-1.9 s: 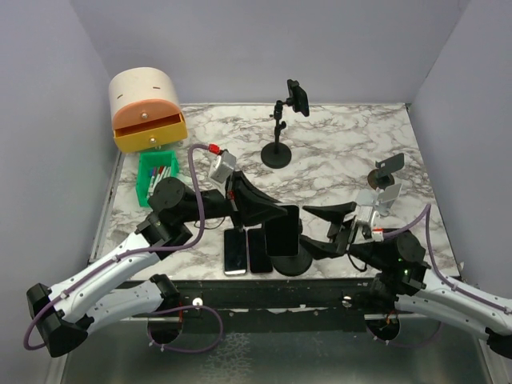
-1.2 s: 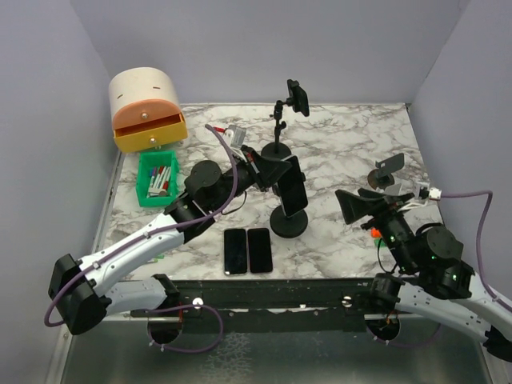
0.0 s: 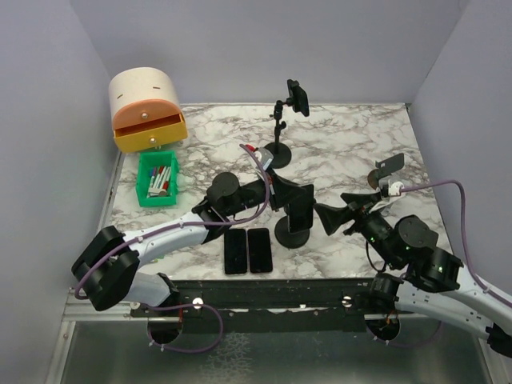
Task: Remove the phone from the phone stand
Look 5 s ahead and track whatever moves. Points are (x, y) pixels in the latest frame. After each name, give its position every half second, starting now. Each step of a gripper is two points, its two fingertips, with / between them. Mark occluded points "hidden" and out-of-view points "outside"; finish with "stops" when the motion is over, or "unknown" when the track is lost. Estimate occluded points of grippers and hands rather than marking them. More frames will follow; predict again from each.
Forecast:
robot's left gripper: (305, 187)/(305, 187) (302, 187)/(306, 193) (276, 169)/(291, 192) (218, 165)/(244, 161) (212, 167)/(238, 163) (223, 167)/(251, 173) (226, 167)/(253, 176) stops
robot's right gripper: (315, 203)/(341, 193) (320, 203)/(345, 191) (321, 189)/(348, 183) (312, 175)/(344, 170) (298, 176)/(330, 167) (292, 188)/(321, 177) (290, 200)/(320, 189) (286, 203)/(316, 193) stops

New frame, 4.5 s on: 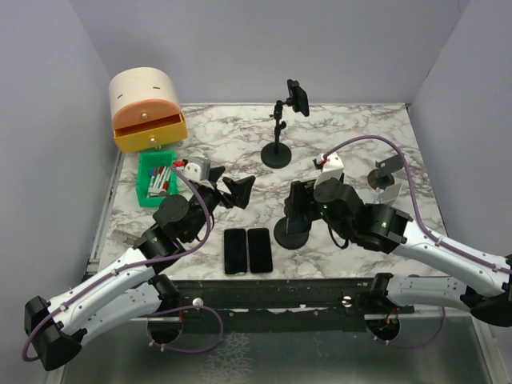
robot's left gripper: (227, 167)/(254, 176) (229, 168)/(256, 178) (251, 179)/(273, 197) (280, 202)/(291, 221) (292, 209)/(299, 224) (298, 210)/(303, 221) (299, 210)/(302, 217) (299, 211)/(302, 220) (297, 213)/(301, 222) (297, 212)/(299, 217) (297, 213)/(299, 216)
robot's right gripper: (286, 200)/(315, 193) (288, 199)/(313, 194) (295, 201)/(319, 195) stops

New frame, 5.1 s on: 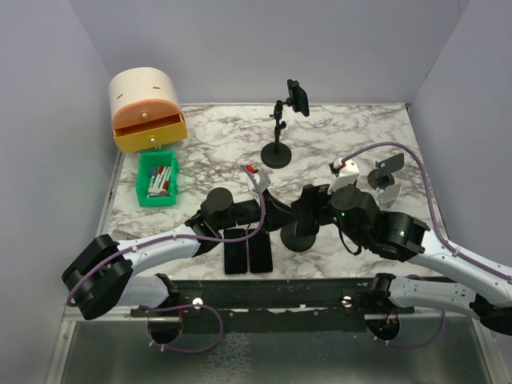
black smartphone: (309, 214) (309, 214) (309, 214) (306, 217) (304, 219) (304, 221) (303, 221) (302, 220) stops
robot's right gripper: (293, 203)/(323, 197) (292, 205)/(321, 199) (294, 204)/(320, 199) (296, 205)/(319, 200) (296, 207)/(318, 203) (297, 209)/(318, 205) (296, 209)/(317, 204) (295, 208)/(316, 204) (294, 207)/(316, 204) (293, 208)/(314, 205) (309, 209)/(311, 208)

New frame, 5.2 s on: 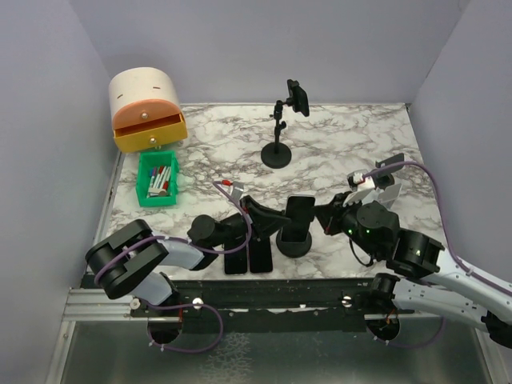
robot's left gripper: (290, 216)/(291, 219) (293, 216)/(294, 220) (296, 216)/(298, 219) (299, 216)/(302, 219) (300, 216)/(302, 220) (297, 214)/(303, 223) (298, 217)/(304, 227) (299, 219)/(301, 221) (292, 218)/(293, 220) stops
robot's right gripper: (312, 208)/(312, 208) (294, 204)/(321, 198) (296, 210)/(326, 208) (296, 205)/(326, 205) (293, 201)/(322, 201) (295, 202)/(319, 201) (294, 203)/(318, 201) (293, 203)/(317, 201) (291, 203)/(314, 201) stops

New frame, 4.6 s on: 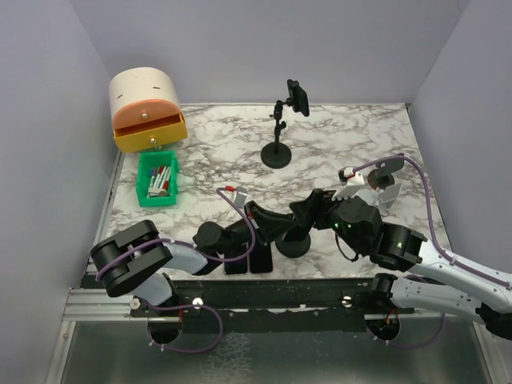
robot's left gripper: (294, 218)/(295, 220) (295, 219)/(296, 221) (294, 220)/(296, 224) (295, 224)/(295, 224) (299, 223)/(299, 223) (301, 221)/(301, 221) (301, 221)/(301, 221) (301, 221)/(301, 221) (295, 219)/(301, 226) (287, 204)/(294, 215) (294, 202)/(301, 220)
robot's right gripper: (292, 204)/(313, 202) (292, 206)/(313, 203) (293, 212)/(311, 206) (293, 212)/(313, 207) (294, 206)/(323, 202) (295, 205)/(326, 205) (291, 201)/(321, 200) (290, 201)/(319, 199) (292, 205)/(316, 202) stops

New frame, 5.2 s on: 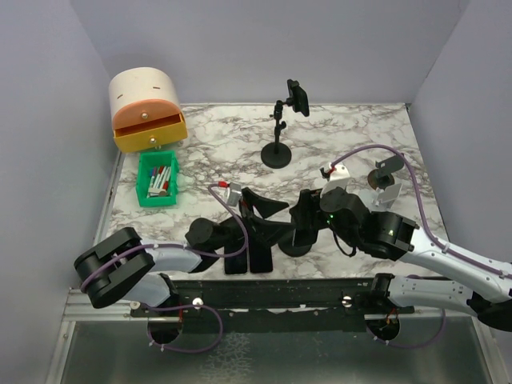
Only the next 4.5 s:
robot's left gripper: (289, 205)/(296, 225) (287, 216)/(296, 234) (294, 212)/(300, 224) (296, 213)/(299, 219) (293, 215)/(294, 218) (294, 214)/(295, 216) (296, 215)/(296, 217) (295, 212)/(296, 214) (296, 211)/(300, 217) (266, 193)/(274, 209)
robot's right gripper: (293, 208)/(316, 204) (291, 207)/(314, 203) (291, 207)/(314, 203) (291, 207)/(314, 203) (290, 206)/(313, 203) (293, 206)/(315, 204) (294, 208)/(315, 205) (295, 213)/(313, 206) (292, 211)/(309, 202) (293, 200)/(310, 191)

